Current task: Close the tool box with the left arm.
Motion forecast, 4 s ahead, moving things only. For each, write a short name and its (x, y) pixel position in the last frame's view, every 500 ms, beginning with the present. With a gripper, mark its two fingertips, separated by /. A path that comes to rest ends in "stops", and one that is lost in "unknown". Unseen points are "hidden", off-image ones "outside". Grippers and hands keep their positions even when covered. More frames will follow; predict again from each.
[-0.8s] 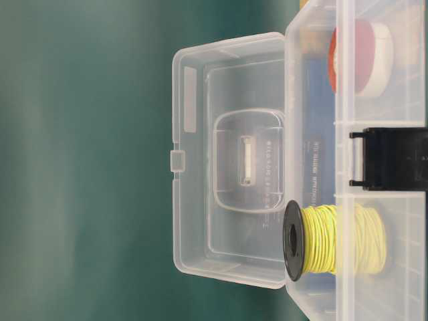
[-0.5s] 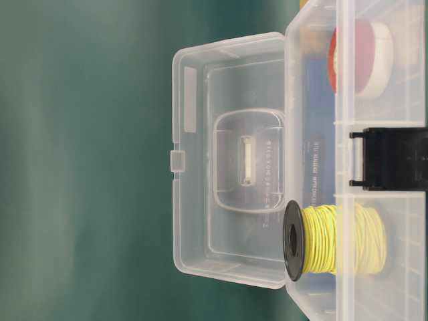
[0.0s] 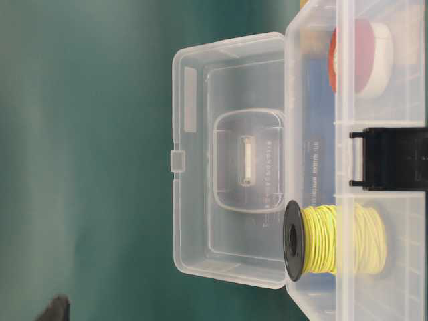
clear plastic tool box lid: (229, 160) (229, 160) (230, 160) (229, 160) (220, 160) (209, 160) (265, 160) (286, 160) (286, 160)
black robot gripper: (62, 296)/(67, 298) (122, 236)/(126, 239) (171, 196)/(175, 200) (187, 189)/(190, 193) (166, 190)/(169, 195) (153, 210)/(157, 216) (127, 252)/(133, 260) outside outside

